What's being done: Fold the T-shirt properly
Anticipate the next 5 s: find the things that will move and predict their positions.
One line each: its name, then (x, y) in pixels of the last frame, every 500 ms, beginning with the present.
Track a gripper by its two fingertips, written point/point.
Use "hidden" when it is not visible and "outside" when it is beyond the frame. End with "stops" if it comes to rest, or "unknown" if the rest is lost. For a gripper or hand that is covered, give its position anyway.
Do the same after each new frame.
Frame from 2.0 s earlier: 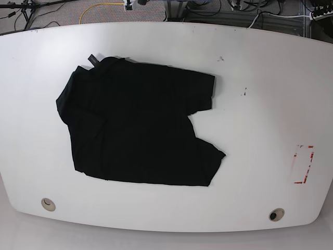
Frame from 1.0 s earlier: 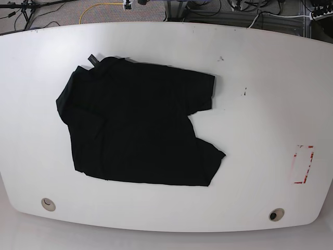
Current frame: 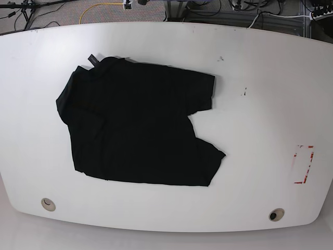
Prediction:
robot's left gripper: outside outside outside outside outside outside outside outside outside outside (260, 0)/outside

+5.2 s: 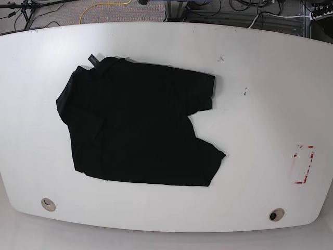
robot's left gripper: (263, 2)/outside (266, 4)/(252, 1) (268, 11)/(253, 7) (277, 26)/(262, 22) (287, 44)/(272, 40) (280, 57)/(265, 53) (274, 71)/(259, 67) (277, 74)/(260, 70) (279, 83)/(262, 79) (277, 85)/(259, 81) (276, 83)/(259, 80)
robot's right gripper: outside outside outside/(117, 0) (115, 12)/(108, 13) (116, 24)/(109, 25) (113, 48)/(106, 49) (112, 69)/(105, 70) (114, 80)/(101, 82) (118, 95)/(97, 99) (107, 103)/(85, 106) (84, 111)/(63, 112)

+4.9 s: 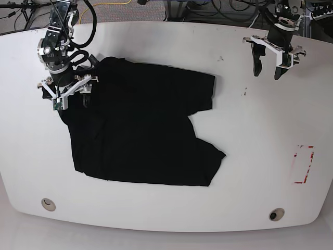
robot's left gripper: (277, 82)/(259, 79) (277, 85)/(260, 82) (276, 85)/(259, 82) (273, 83)/(256, 79) (272, 80)/(254, 76) (270, 79)/(253, 75) (271, 79)/(254, 74) (264, 81)/(247, 77) (254, 90)/(237, 86) (245, 102)/(228, 98) (245, 112)/(230, 109)
robot's right gripper: (86, 109)/(65, 110) (76, 118)/(56, 120) (78, 122)/(60, 123) (77, 108)/(60, 107) (67, 103)/(53, 100) (76, 115)/(61, 112) (78, 114)/(64, 111) (71, 109)/(57, 105) (67, 107)/(63, 106) (73, 105)/(71, 105) (74, 105)/(73, 105)

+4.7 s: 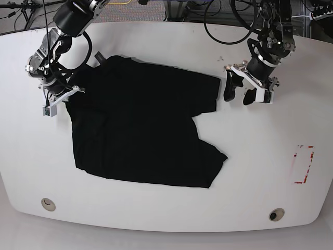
black T-shirt: (140, 123) (141, 123) (142, 122) (141, 122) (141, 122) (140, 122) (141, 123) (143, 123) (149, 125) (158, 130) (163, 134)
robot's left gripper: (245, 108)/(229, 105) (243, 110)/(228, 109) (232, 104)/(218, 104) (218, 105)/(204, 103) (204, 104)/(189, 100) (200, 102)/(188, 99) (195, 103)/(194, 102) (204, 107)/(204, 106) (228, 115)/(228, 115) (243, 125)/(242, 125) (256, 144)/(256, 144)
robot's right gripper: (74, 105)/(73, 105) (74, 103)/(72, 103) (73, 105)/(71, 104) (71, 105)/(70, 105) (70, 105)/(69, 105) (71, 105)/(70, 104) (71, 105)/(70, 104) (71, 104)/(70, 104) (70, 107)/(68, 106) (68, 110)/(66, 110) (69, 111)/(68, 111)

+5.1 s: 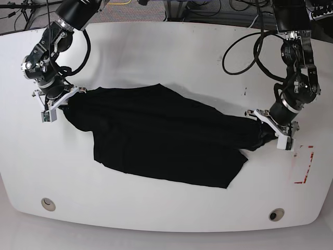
black T-shirt: (163, 134) (165, 131) (168, 131) (164, 136) (148, 117) stops
robot's left gripper: (259, 149)/(258, 149) (262, 141)/(262, 141) (266, 148)/(262, 147) (267, 173)/(261, 172) (268, 173)/(255, 171) (267, 169)/(250, 165) (274, 158)/(255, 154) (264, 159)/(245, 154) (260, 161)/(242, 160) (245, 157)/(228, 155) (244, 157)/(227, 155)
robot's right gripper: (69, 112)/(67, 112) (70, 106)/(69, 106) (70, 109)/(69, 109) (69, 108)/(68, 108) (69, 101)/(68, 101) (67, 105)/(66, 105) (65, 106)/(64, 106) (64, 106)/(63, 106) (68, 105)/(60, 105) stops

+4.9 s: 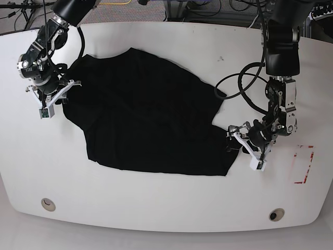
robot's left gripper: (244, 156)/(226, 154) (243, 160)/(226, 158) (236, 156)/(221, 154) (222, 150)/(221, 150) (222, 147)/(221, 147) (225, 150)/(215, 146) (235, 158)/(222, 154) (239, 160)/(226, 157) (248, 164)/(234, 160) (251, 156)/(238, 151) (249, 155)/(236, 151)
robot's right gripper: (67, 104)/(61, 104) (74, 108)/(57, 110) (78, 112)/(59, 114) (91, 115)/(70, 118) (92, 109)/(73, 111) (91, 109)/(71, 112) (94, 111)/(76, 113) (98, 116)/(80, 118) (100, 122)/(83, 124) (104, 118)/(87, 120) (103, 120)/(86, 121)

